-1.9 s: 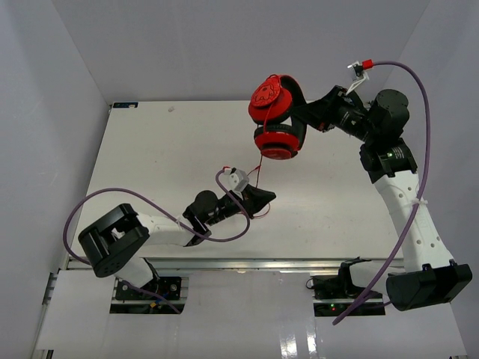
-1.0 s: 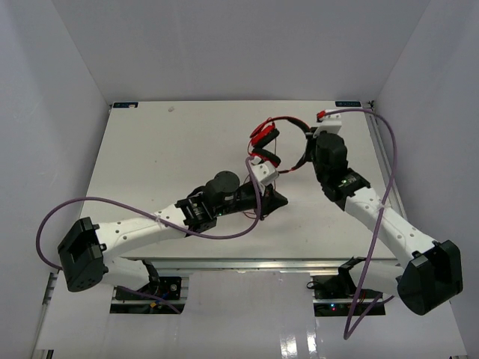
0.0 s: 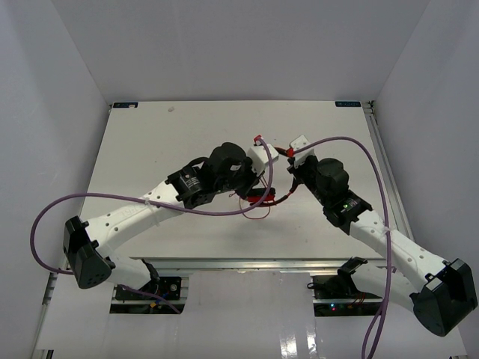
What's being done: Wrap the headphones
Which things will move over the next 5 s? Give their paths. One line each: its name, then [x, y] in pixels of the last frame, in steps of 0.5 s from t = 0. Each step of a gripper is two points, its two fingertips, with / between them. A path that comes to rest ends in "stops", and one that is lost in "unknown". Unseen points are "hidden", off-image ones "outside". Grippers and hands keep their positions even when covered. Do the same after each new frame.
red and black wired headphones: [269, 177] [266, 196] [264, 195] [263, 174] [264, 147] [265, 141] [268, 135] [276, 122] [283, 139] [283, 169] [278, 190]
robot's left gripper: [257, 179]/[257, 179] [247, 164]/[247, 164] [227, 167]/[227, 167] [234, 171]/[236, 173] [251, 175]/[254, 178] [259, 178]/[264, 184] [270, 208]/[272, 211] [281, 223]/[281, 223] [301, 240]/[301, 240] [268, 189]/[268, 189] [244, 178]/[244, 178]
robot's right gripper: [291, 156]/[292, 156] [286, 170]/[287, 169] [278, 164]/[279, 163] [278, 143]/[278, 142] [281, 132]/[281, 131] [281, 128]/[282, 128] [286, 119]/[287, 119] [301, 112]/[302, 112] [315, 140]/[316, 140] [304, 151]/[305, 150] [285, 162]/[285, 161]

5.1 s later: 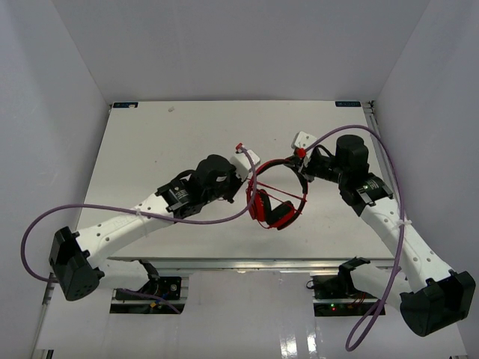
red and black wired headphones: [276, 195] [277, 189] [273, 174] [271, 155] [273, 149] [275, 148] [276, 147] [276, 146] [276, 140] stops
robot's left gripper: [239, 180]/[240, 181] [235, 180]/[241, 185] [257, 194]/[258, 194] [269, 193]/[269, 193] [275, 196]/[275, 196] [283, 193]/[283, 193] [286, 191]/[286, 191] [288, 189]/[288, 189] [291, 193]/[291, 193] [272, 201]/[279, 207] [268, 169]/[286, 186]
robot's right gripper: [284, 162]/[284, 160] [282, 160]/[282, 159] [281, 149]/[281, 149] [286, 142]/[287, 142] [296, 144]/[296, 144] [297, 144]/[298, 144] [298, 143]/[299, 143] [298, 142]/[299, 142] [299, 136]/[300, 136] stops

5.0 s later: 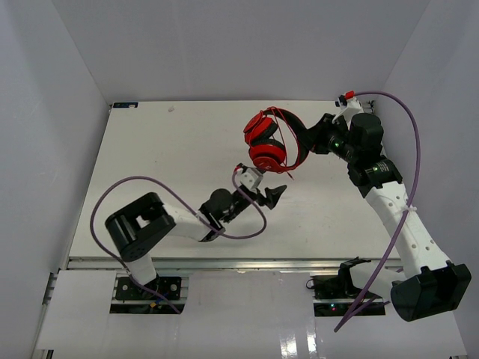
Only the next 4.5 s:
red and black wired headphones: [275, 140] [275, 142] [275, 143] [275, 143] [273, 150] [271, 158] [268, 165] [265, 170] [263, 177] [260, 182]
robot's left gripper: [268, 169]/[286, 186] [258, 159]/[274, 167] [254, 178]/[273, 192] [257, 143]/[265, 145] [269, 167]/[269, 167] [287, 203]/[287, 203] [290, 212]/[290, 212] [289, 219]/[289, 219] [290, 213]/[298, 214] [285, 234]/[298, 240]
robot's right gripper: [298, 134]/[299, 134] [299, 136]/[300, 136] [298, 136]/[299, 136] [298, 136]/[299, 136] [299, 134]/[300, 134] [298, 144]/[299, 144] [296, 156]/[298, 155] [287, 174]/[288, 174] [276, 175]/[284, 173] [278, 170]/[297, 164]

